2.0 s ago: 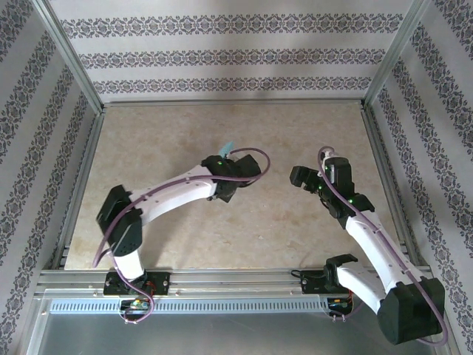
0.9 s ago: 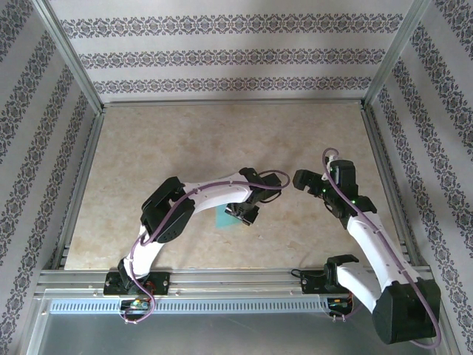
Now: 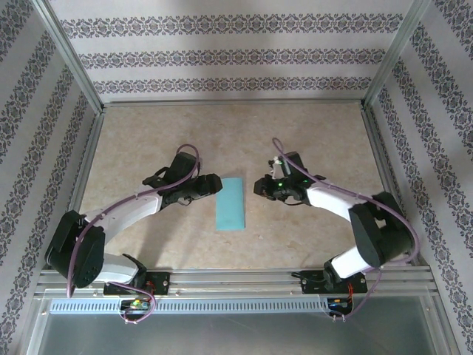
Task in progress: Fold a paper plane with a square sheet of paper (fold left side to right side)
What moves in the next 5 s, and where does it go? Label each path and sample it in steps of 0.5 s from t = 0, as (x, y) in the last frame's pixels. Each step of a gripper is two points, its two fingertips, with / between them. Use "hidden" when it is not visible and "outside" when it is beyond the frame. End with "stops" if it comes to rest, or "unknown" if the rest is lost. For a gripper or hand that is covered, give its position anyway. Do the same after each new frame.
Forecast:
robot's left gripper: (205, 190)/(220, 186) (201, 188)/(215, 182) (206, 195)/(218, 190) (214, 207)/(223, 203) (218, 211)/(225, 208) (221, 211)/(226, 208) (222, 209)/(227, 207) (223, 204)/(229, 201) (225, 204)/(225, 204) stops
robot's right gripper: (254, 190)/(256, 191) (238, 199)/(239, 199) (240, 201)/(240, 201) (241, 201)/(241, 201) (241, 200)/(242, 201) (241, 200)/(242, 201) (241, 200)/(242, 201) (241, 200)/(242, 201) (241, 194)/(248, 195) (239, 220)/(255, 206) (233, 235)/(242, 218)

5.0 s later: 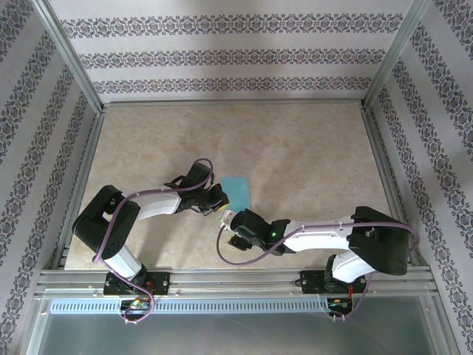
robot's left gripper: (228, 204)/(228, 203) (228, 204)/(228, 204) (217, 195)/(223, 191) (233, 190)/(233, 189) (237, 198)/(237, 198) (237, 198)/(237, 198) (237, 198)/(237, 198) (237, 198)/(237, 198) (237, 198)/(237, 198) (236, 190)/(237, 190) (234, 198)/(234, 198)
robot's right gripper: (233, 236)/(243, 218) (230, 222)/(231, 222) (233, 221)/(234, 221) (233, 222)/(233, 222) (233, 221)/(234, 221) (241, 218)/(241, 218) stops

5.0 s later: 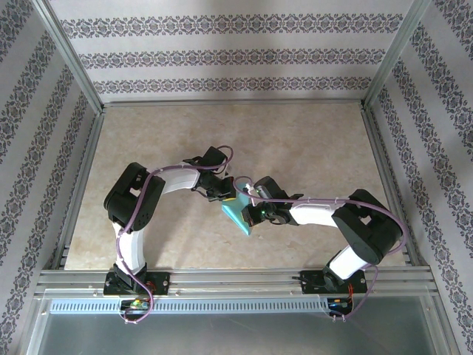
robot's left gripper: (234, 198)/(234, 198) (234, 198)/(234, 198) (234, 198)/(234, 198) (234, 198)/(234, 198) (234, 198)/(234, 198) (234, 198)/(234, 198) (232, 185)/(234, 185) (229, 211)/(230, 211) (235, 213)/(235, 213) stops

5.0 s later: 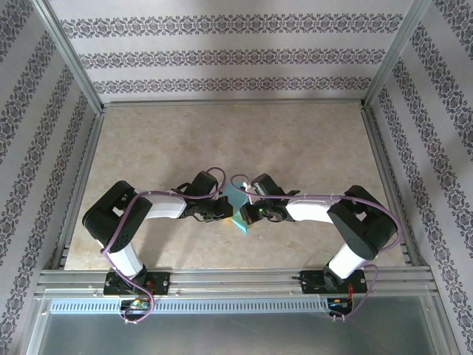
robot's right gripper: (242, 214)/(242, 214) (245, 206)/(251, 205) (244, 218)/(245, 218) (240, 229)/(240, 229) (241, 231)/(242, 231) (241, 231)/(242, 231) (242, 232)/(242, 232) (246, 237)/(247, 237) (239, 227)/(240, 227) (243, 228)/(243, 228) (244, 228)/(244, 228)

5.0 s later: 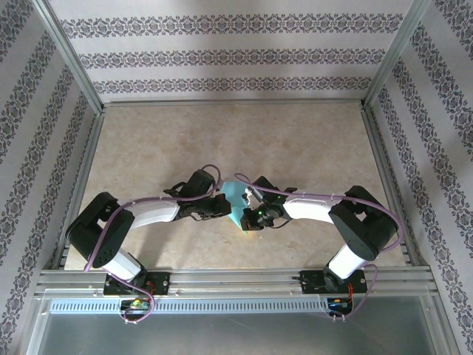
robot's left gripper: (231, 212)/(231, 211) (237, 220)/(237, 220) (239, 219)/(239, 219) (237, 217)/(237, 217) (226, 206)/(226, 206) (215, 193)/(216, 193) (232, 212)/(232, 211) stops
robot's right gripper: (244, 228)/(244, 228) (244, 228)/(245, 228) (245, 228)/(245, 228) (246, 226)/(246, 226) (246, 226)/(247, 226) (246, 226)/(247, 226) (246, 226)/(247, 226) (247, 225)/(247, 225) (244, 222)/(245, 222) (237, 219)/(238, 219) (240, 222)/(240, 222)

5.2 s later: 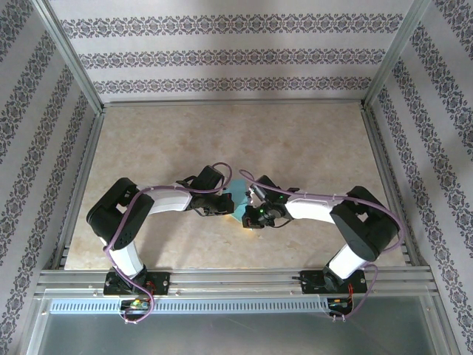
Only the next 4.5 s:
robot's left gripper: (232, 211)/(232, 211) (233, 211)/(233, 211) (225, 189)/(232, 187) (210, 191)/(217, 188) (217, 187)/(224, 182) (223, 186)/(228, 183) (230, 183)/(233, 182) (233, 176)/(236, 175) stops
robot's right gripper: (244, 226)/(245, 226) (259, 229)/(259, 230) (246, 206)/(257, 205) (244, 204)/(244, 204) (247, 200)/(247, 200) (249, 201)/(250, 201) (247, 201)/(256, 198) (239, 220)/(250, 213) (244, 215)/(251, 211) (248, 216)/(248, 215)

